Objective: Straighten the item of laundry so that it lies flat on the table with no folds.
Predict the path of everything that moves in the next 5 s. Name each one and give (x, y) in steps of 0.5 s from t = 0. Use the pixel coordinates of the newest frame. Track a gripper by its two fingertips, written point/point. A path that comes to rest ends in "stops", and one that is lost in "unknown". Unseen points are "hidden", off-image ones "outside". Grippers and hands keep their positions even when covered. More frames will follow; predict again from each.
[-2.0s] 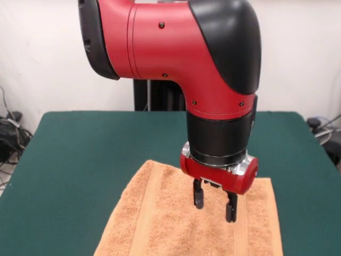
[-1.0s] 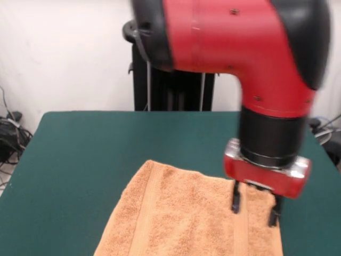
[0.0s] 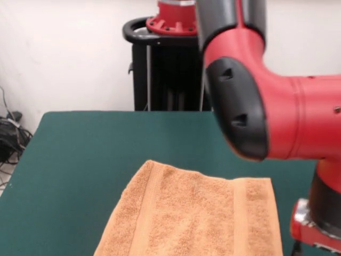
gripper: outside outside outside/(302, 250) outside outside outside/(313, 166) (246, 186)/(214, 173) (162, 212)/(137, 198) (164, 223)/(140, 211) (202, 212)/(178, 202) (230, 207)/(207, 198)

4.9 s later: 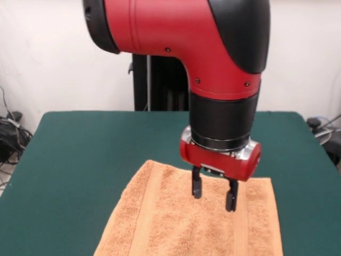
gripper: (227, 207)/(203, 199) (235, 202)/(213, 194) (256, 196)/(235, 189) (280, 191)/(259, 185) (284, 185)/(265, 179) (274, 182)/(256, 177) (271, 188)/(254, 182) (270, 188)/(254, 182) (273, 188)/(256, 183) stops

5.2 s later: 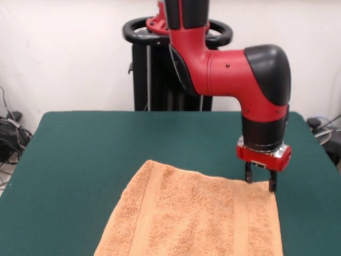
gripper: (273, 188)/(256, 183) (272, 188)/(256, 183) (272, 188)/(255, 183) (272, 188)/(255, 183) (272, 188)/(255, 183) (264, 187)/(255, 184) (258, 185)/(258, 185) (258, 185)/(258, 185) (258, 185)/(258, 185) (259, 185)/(259, 185) (261, 186)/(261, 186)

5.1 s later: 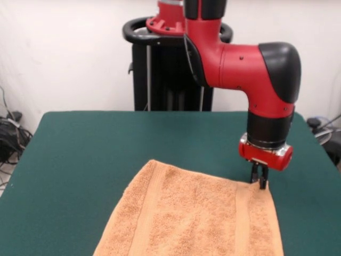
orange towel: (196, 219) (196, 219) (198, 219) (202, 219) (206, 220) (207, 220) (207, 220) (209, 220) (217, 221) (228, 224) (234, 225)
gripper: (261, 186)/(261, 186) (262, 186)/(262, 186) (265, 187)/(265, 187) (278, 191)/(278, 191) (289, 195)/(289, 195) (290, 196)/(290, 196) (290, 196)/(290, 196) (291, 196)/(291, 196) (309, 205)/(309, 205) (333, 217)/(333, 217) outside/(338, 221)

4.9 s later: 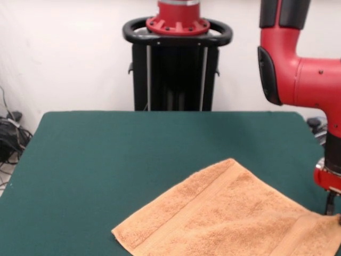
gripper: outside/(338, 221) outside/(327, 220) outside/(328, 220) outside/(324, 205) (308, 228)/(281, 214) outside outside outside (234, 210)/(206, 193) (153, 152)/(138, 138) (140, 151)/(130, 138)

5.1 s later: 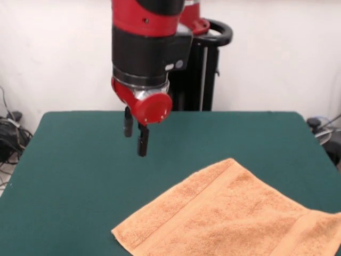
gripper: (140, 151)/(130, 138) (160, 170)/(149, 157) (190, 172)/(178, 160) (209, 172)/(194, 161) (213, 176)/(199, 165) (216, 180)/(203, 170) (235, 174)/(221, 165) (252, 172)/(238, 163) (250, 167)/(236, 158) (241, 159)/(229, 151) (245, 155)/(233, 147)

